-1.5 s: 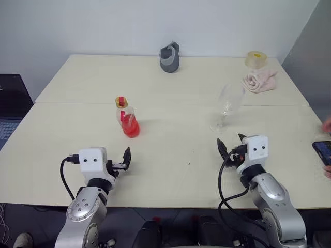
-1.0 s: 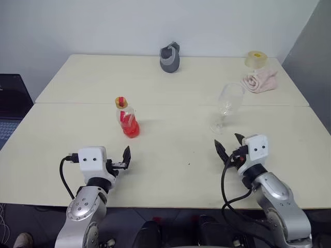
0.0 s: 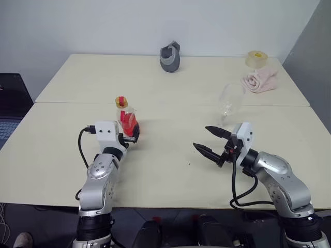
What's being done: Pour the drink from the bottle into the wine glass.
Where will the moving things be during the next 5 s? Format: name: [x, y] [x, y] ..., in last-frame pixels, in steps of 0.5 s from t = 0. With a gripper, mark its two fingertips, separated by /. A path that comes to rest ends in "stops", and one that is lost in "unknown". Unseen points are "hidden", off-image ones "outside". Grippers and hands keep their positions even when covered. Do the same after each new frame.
plastic bottle of red drink: [128, 120] [133, 122] [139, 123] [157, 122] [169, 120] [170, 120] [168, 122] [164, 129] [164, 132] [167, 130] [166, 130]
yellow bottle cap with red tape: [121, 101] [128, 103] [135, 105] [157, 104] [170, 101] [172, 101] [169, 103] [162, 107] [162, 109] [168, 107] [166, 107]
left gripper: [113, 122]/[138, 122] [121, 119]/[142, 121] [129, 116]/[147, 119] [151, 113]/[166, 119] [164, 112]/[178, 119] [165, 111]/[180, 118] [165, 112]/[179, 120] [163, 117]/[177, 127] [164, 121]/[177, 131] [167, 118]/[180, 128] [166, 119]/[179, 128]
right gripper: [193, 143]/[205, 127] [184, 133]/[197, 117] [175, 122]/[189, 106] [160, 110]/[174, 94] [158, 104]/[171, 93] [160, 100]/[167, 94] [158, 102]/[163, 95] [154, 109]/[153, 99] [154, 112]/[153, 102] [159, 108]/[161, 98] [157, 109]/[157, 98]

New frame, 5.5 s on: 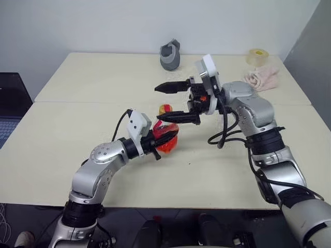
plastic bottle of red drink: [166, 133] [160, 111] [161, 111] [161, 113] [161, 116] [161, 116] [160, 116] [157, 130] [154, 130] [154, 121] [154, 113]
yellow bottle cap with red tape: [165, 110] [157, 88] [159, 87] [158, 91] [159, 93] [158, 93] [158, 93] [155, 107] [153, 107] [152, 98] [152, 89]
left gripper: [166, 121]/[178, 131] [157, 100]/[171, 107] [158, 100]/[172, 107] [158, 102]/[172, 109] [158, 104]/[172, 112] [158, 104]/[172, 112] [158, 104]/[172, 112] [156, 117]/[169, 127] [153, 118]/[167, 127] [152, 110]/[166, 118] [151, 103]/[165, 110]
right gripper: [156, 117]/[154, 89] [160, 92]/[174, 73] [146, 92]/[161, 78] [149, 82]/[155, 76] [152, 84]/[155, 80] [150, 89]/[155, 83] [149, 92]/[154, 85] [148, 110]/[149, 100] [142, 111]/[147, 99] [137, 102]/[148, 88] [132, 93]/[149, 78]

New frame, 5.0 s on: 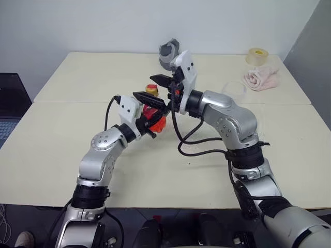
plastic bottle of red drink: [154, 113] [156, 119] [155, 120] [156, 117] [157, 121] [157, 121] [158, 118] [158, 119] [158, 121] [160, 130] [164, 133]
yellow bottle cap with red tape: [152, 89] [153, 95] [153, 96] [153, 92] [155, 96] [154, 96] [155, 94] [155, 95] [155, 97] [157, 104] [160, 104]
left gripper: [151, 103]/[165, 110] [152, 107]/[167, 115] [152, 109]/[167, 117] [152, 106]/[167, 113] [154, 109]/[169, 116] [154, 109]/[169, 116] [155, 106]/[170, 114] [155, 107]/[170, 115] [155, 110]/[170, 117] [159, 117]/[173, 126] [164, 120]/[177, 130]
right gripper: [132, 93]/[149, 78] [142, 92]/[159, 78] [164, 96]/[179, 80] [136, 99]/[149, 81] [137, 91]/[152, 74] [168, 99]/[182, 81] [146, 98]/[158, 80] [142, 102]/[154, 84] [146, 95]/[151, 87] [149, 105]/[151, 95] [154, 110]/[151, 96]

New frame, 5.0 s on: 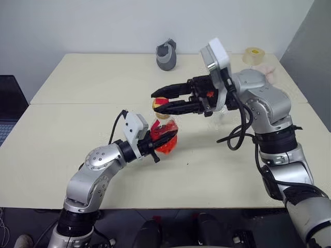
plastic bottle of red drink: [164, 133] [164, 134] [164, 136] [165, 133] [124, 113] [107, 111] [105, 111] stops
yellow bottle cap with red tape: [160, 104] [188, 108] [222, 138] [230, 146] hidden hidden hidden hidden hidden [229, 146] [229, 146]
left gripper: [164, 120]/[177, 130] [164, 123]/[178, 133] [164, 124]/[178, 134] [164, 121]/[178, 131] [116, 106]/[132, 110] [96, 106]/[113, 105] [91, 114]/[117, 113] [110, 131]/[133, 136] [142, 138]/[159, 153] [149, 138]/[163, 158] [146, 136]/[160, 154]
right gripper: [154, 110]/[151, 96] [181, 107]/[184, 100] [213, 135]/[224, 131] [218, 144]/[241, 139] [187, 153]/[198, 132] [163, 137]/[174, 118] [165, 138]/[177, 118] [183, 139]/[196, 123] [206, 131]/[223, 123] [209, 119]/[228, 115] [217, 117]/[222, 116]

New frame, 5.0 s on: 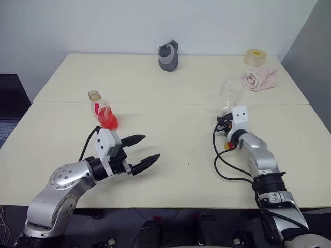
plastic bottle of red drink: [104, 112] [104, 112] [104, 112] [104, 112] [104, 112] [104, 112] [104, 112] [111, 105] [122, 93] [133, 81] [137, 75]
clear wine glass: [228, 103] [165, 98] [162, 112] stops
left gripper: [146, 136]/[160, 154] [117, 158]/[138, 168] [108, 151]/[131, 161] [104, 147]/[128, 153] [94, 130]/[119, 134] [85, 115]/[110, 117] [90, 107]/[113, 110] [101, 98]/[122, 102] [113, 86]/[132, 93] [126, 75]/[142, 84] [134, 66]/[141, 81]
right gripper: [217, 117]/[222, 116] [159, 115]/[164, 112] [158, 129]/[165, 122] [167, 144]/[177, 128] [170, 149]/[180, 130] [169, 151]/[179, 131] [170, 149]/[180, 129] [169, 141]/[181, 122] [168, 129]/[182, 112] [168, 118]/[183, 102] [167, 96]/[186, 80]

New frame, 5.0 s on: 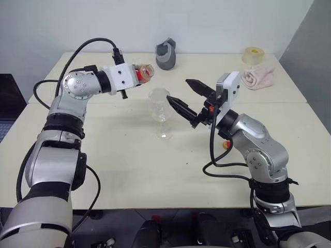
plastic bottle of red drink: [137, 75] [137, 74] [137, 68] [135, 65] [132, 59] [129, 58] [129, 57] [130, 56] [132, 56] [121, 57] [102, 71]
left gripper: [134, 66]/[141, 81] [141, 65]/[138, 81] [140, 57]/[135, 74] [138, 55]/[133, 72] [144, 55]/[131, 69] [143, 54]/[129, 68] [143, 54]/[129, 68] [142, 51]/[131, 66] [140, 48]/[134, 65] [118, 48]/[128, 62] [92, 63]/[111, 66]
right gripper: [167, 96]/[186, 80] [165, 96]/[185, 79] [165, 95]/[185, 78] [166, 95]/[186, 78] [165, 95]/[185, 78] [165, 96]/[185, 79] [165, 96]/[185, 79] [165, 96]/[184, 79] [165, 96]/[185, 79] [167, 105]/[185, 86] [172, 130]/[186, 109]

